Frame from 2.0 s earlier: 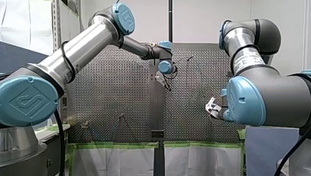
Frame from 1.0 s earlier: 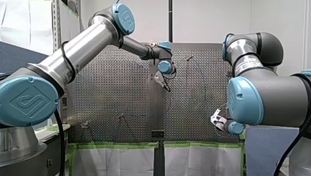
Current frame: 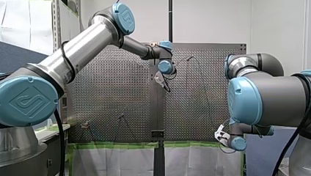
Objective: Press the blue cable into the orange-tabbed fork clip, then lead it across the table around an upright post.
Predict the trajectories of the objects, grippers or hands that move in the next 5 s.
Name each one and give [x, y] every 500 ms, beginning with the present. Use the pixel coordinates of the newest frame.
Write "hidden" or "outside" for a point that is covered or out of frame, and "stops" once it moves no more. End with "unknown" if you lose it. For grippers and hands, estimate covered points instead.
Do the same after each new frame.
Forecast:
robot's left gripper: [173, 70] [173, 70] [173, 72] [171, 68] [172, 67] [179, 57] [183, 49] [189, 44] [187, 42] [188, 50] [187, 54]

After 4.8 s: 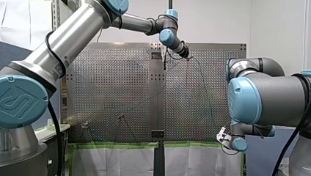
robot's left gripper: [187, 54] [187, 54] [185, 54] [180, 54] [178, 55] [179, 55] [179, 55] [180, 54] [180, 54] [177, 47] [174, 35]

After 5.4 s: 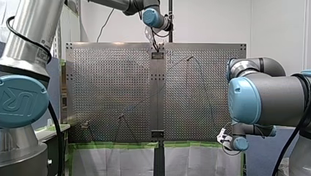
robot's left gripper: [170, 26] [164, 15] [163, 21] [163, 30] [161, 40] [159, 49] [155, 63] [150, 77] stops

